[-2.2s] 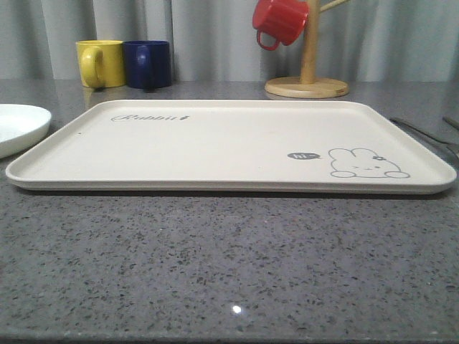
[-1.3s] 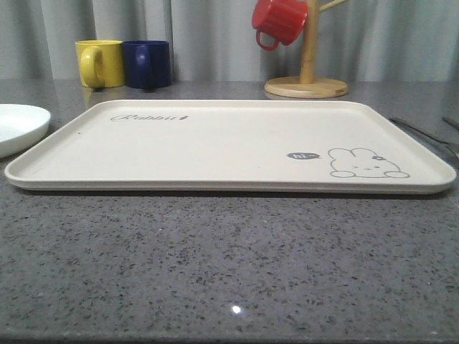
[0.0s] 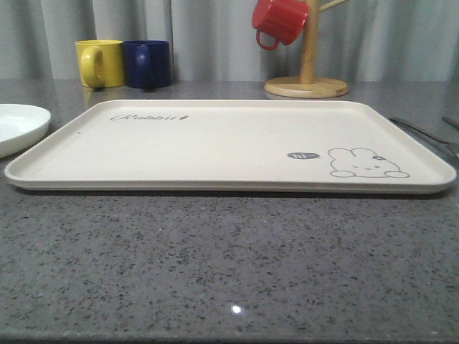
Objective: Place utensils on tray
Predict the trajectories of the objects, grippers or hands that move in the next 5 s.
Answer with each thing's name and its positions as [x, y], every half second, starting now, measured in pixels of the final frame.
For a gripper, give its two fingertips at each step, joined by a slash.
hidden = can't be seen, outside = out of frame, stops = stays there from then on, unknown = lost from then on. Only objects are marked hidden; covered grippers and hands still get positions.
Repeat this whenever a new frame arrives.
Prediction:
white plate: [14, 130] [14, 130] [14, 130] [17, 129] [24, 119] [47, 77] [69, 34] [147, 108] [154, 130] stops
robot's left gripper: outside outside outside outside outside outside outside [57, 48]/[58, 47] [57, 74]/[74, 68] outside outside

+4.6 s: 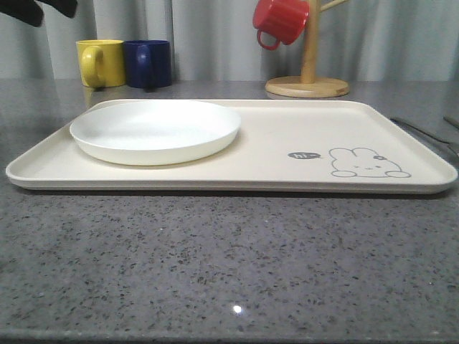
metal fork: [433, 137] [433, 137] [433, 137] [433, 137] [433, 137] [433, 137] [433, 137] [433, 137] [425, 85] [398, 61] [342, 96]
robot's right gripper: outside outside outside outside outside outside [433, 99]/outside [421, 124]/[456, 129] [438, 109]/[442, 109] [349, 30]/[353, 32] [273, 92]/[276, 93]

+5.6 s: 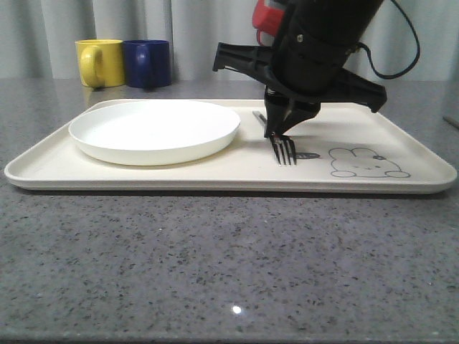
pair of metal chopsticks: [453, 123] [453, 123] [453, 123] [453, 123] [453, 123] [453, 123] [455, 123] [453, 100] [393, 83] [338, 130] [324, 143]
robot's right gripper: [265, 118]/[269, 120] [256, 103]/[286, 112] [403, 35]/[441, 36] outside outside outside outside outside [371, 62]/[381, 64] [312, 112]/[321, 115] [304, 116]/[328, 122]

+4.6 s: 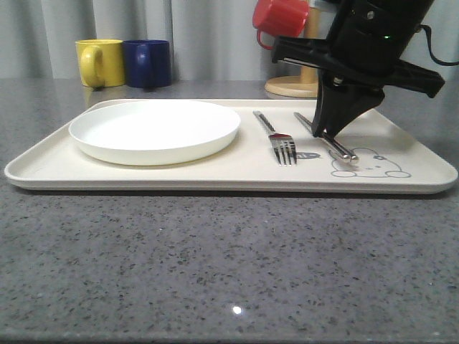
metal spoon: hidden hidden hidden hidden hidden hidden hidden [369, 105] [364, 125] [355, 140] [352, 145]
robot's right gripper: [311, 117]/[320, 119] [303, 115]/[330, 122] [445, 28]/outside outside outside outside outside [366, 47]/[371, 48] [336, 110]/[341, 111] [324, 113]/[351, 117] [403, 37]/[437, 41]

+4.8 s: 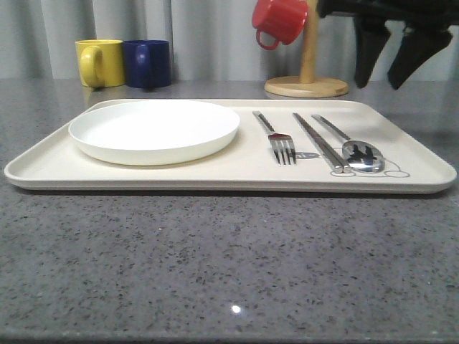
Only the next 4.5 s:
robot's right gripper: [352, 70]/[381, 73] outside outside outside outside outside outside stops

